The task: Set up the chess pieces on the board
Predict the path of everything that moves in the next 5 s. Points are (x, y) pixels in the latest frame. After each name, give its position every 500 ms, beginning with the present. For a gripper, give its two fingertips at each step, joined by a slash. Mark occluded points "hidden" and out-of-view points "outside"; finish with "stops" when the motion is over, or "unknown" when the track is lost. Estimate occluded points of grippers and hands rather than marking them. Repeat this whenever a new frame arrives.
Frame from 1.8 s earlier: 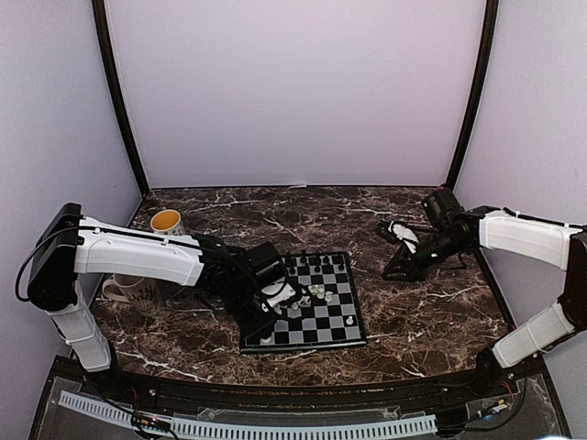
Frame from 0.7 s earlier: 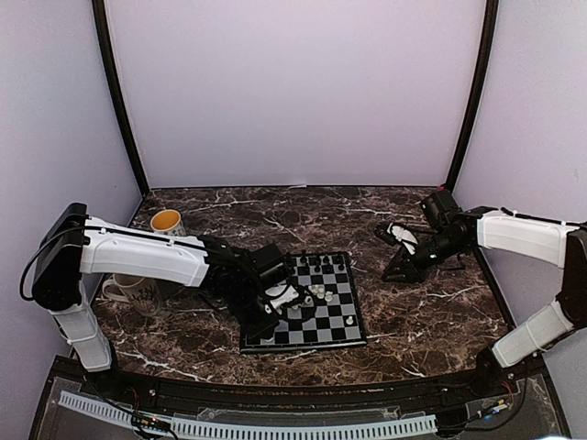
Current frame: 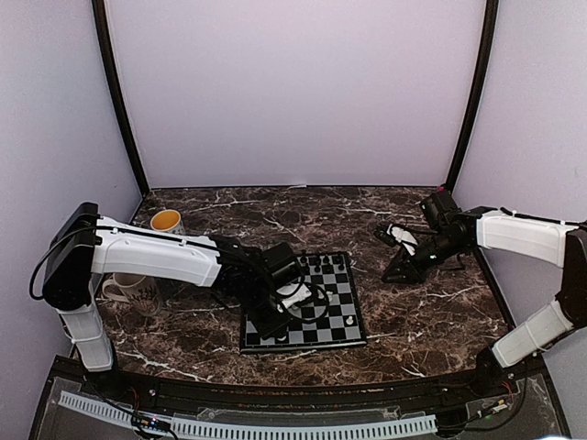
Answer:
white chess queen: hidden hidden hidden (277, 309) (277, 309) (277, 309) (277, 309) (278, 307) (283, 293) (292, 304) (300, 321)
robot's left gripper: (280, 333)/(283, 336) (279, 331)/(285, 340) (268, 285)/(292, 317) (218, 213)/(254, 226) (259, 237)/(271, 245) (271, 289)/(280, 298) (270, 296)/(277, 305) (275, 305)/(277, 308) (279, 296)/(282, 300) (294, 292)/(296, 295) (298, 317)/(299, 321)

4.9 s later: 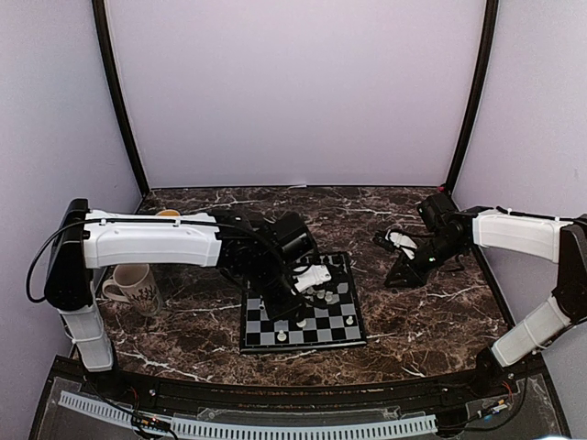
white chess queen: (301, 320) (297, 331) stops
robot's left gripper: (299, 315)/(300, 319) (296, 327)/(297, 331) (294, 330)/(295, 335) (294, 331)/(295, 335) (295, 328)/(297, 335) (296, 315)/(301, 327) (259, 263)/(269, 274) (260, 290)/(270, 299) (264, 293)/(272, 300) (269, 294)/(272, 297) (265, 288)/(268, 291)

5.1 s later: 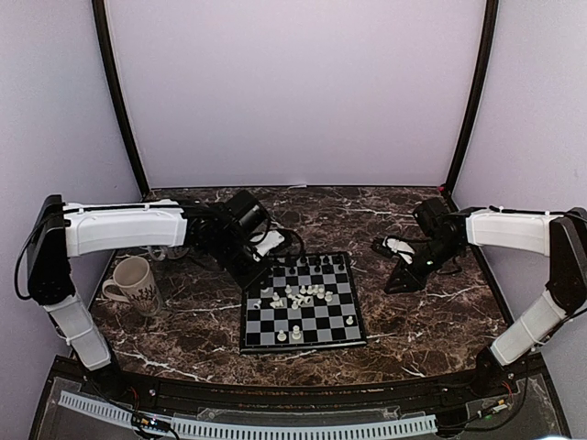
white chess rook: (264, 287) (253, 324) (253, 337) stops
robot's left gripper: (264, 284)/(266, 287) (249, 329)/(251, 332) (253, 333)/(255, 336) (254, 333)/(257, 338) (254, 333)/(256, 337) (250, 330)/(256, 341) (248, 283)/(262, 296) (245, 291)/(260, 301) (250, 300)/(261, 307) stops

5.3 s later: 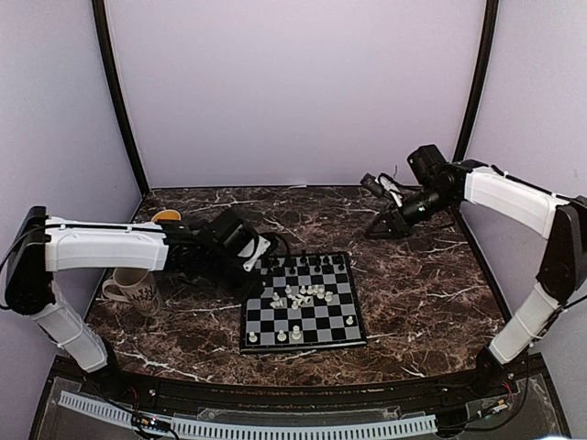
white chess pawn: hidden hidden hidden hidden hidden (333, 281) (334, 307) hidden hidden hidden (338, 322)
robot's left gripper: (258, 289)/(262, 292) (296, 273)/(300, 277) (303, 274)/(306, 278) (306, 275)/(310, 279) (301, 273)/(310, 283) (279, 254)/(291, 266) (230, 214)/(246, 220) (231, 208)/(246, 215) (232, 207)/(245, 214) (234, 208)/(246, 215) (240, 217)/(250, 224)
robot's right gripper: (366, 237)/(368, 234) (326, 247)/(327, 249) (315, 267)/(315, 271) (310, 272)/(310, 274) (310, 275)/(311, 275) (333, 279)/(333, 278) (336, 305)/(336, 302) (338, 327)/(338, 324) (337, 322)/(337, 318) (338, 325)/(337, 314) (329, 276)/(331, 264)

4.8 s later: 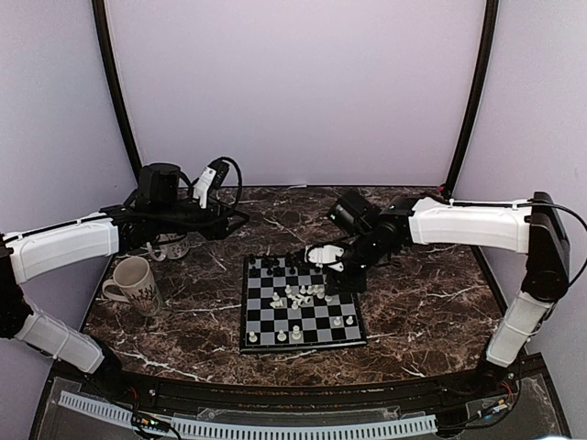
white chess knight: (328, 296) (328, 296) (328, 296) (328, 297) (335, 291) (341, 327) (341, 332) stops
robot's left gripper: (237, 211)/(248, 218) (241, 218)/(251, 225) (241, 218)/(251, 225) (242, 220)/(252, 226) (243, 222)/(253, 229) (243, 225)/(253, 232) (243, 225)/(253, 232) (243, 226)/(253, 232) (244, 227)/(254, 233) (247, 229)/(258, 236) (281, 252)/(291, 263)
robot's right gripper: (328, 293)/(329, 282) (329, 292)/(332, 280) (328, 298)/(331, 288) (329, 294)/(330, 292) (339, 283)/(340, 282) (343, 325)/(343, 322) (342, 332)/(342, 329) (338, 329)/(338, 326) (339, 332)/(338, 325) (346, 305)/(347, 294) (389, 257)/(402, 239)

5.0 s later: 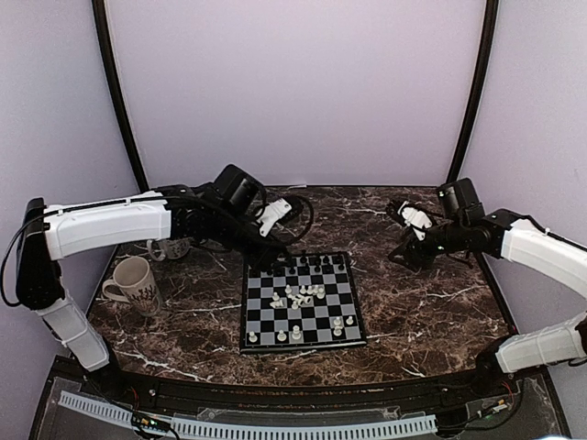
white chess rook: (321, 293) (321, 293) (321, 293) (322, 293) (336, 294) (352, 316) (354, 325) (352, 330) stops
robot's left gripper: (281, 252)/(291, 263) (313, 275)/(319, 286) (320, 283)/(325, 291) (321, 289)/(324, 295) (338, 289)/(339, 292) (364, 321)/(364, 325) (360, 321)/(360, 325) (355, 327)/(355, 331) (355, 324)/(356, 332) (358, 324)/(359, 333) (333, 256)/(340, 274)
robot's right gripper: (389, 257)/(402, 239) (400, 250)/(419, 232) (400, 251)/(417, 234) (401, 252)/(417, 235) (400, 253)/(416, 236) (401, 253)/(417, 236) (401, 253)/(417, 236) (400, 254)/(416, 237) (400, 255)/(415, 238) (399, 256)/(415, 239) (396, 245)/(409, 228)

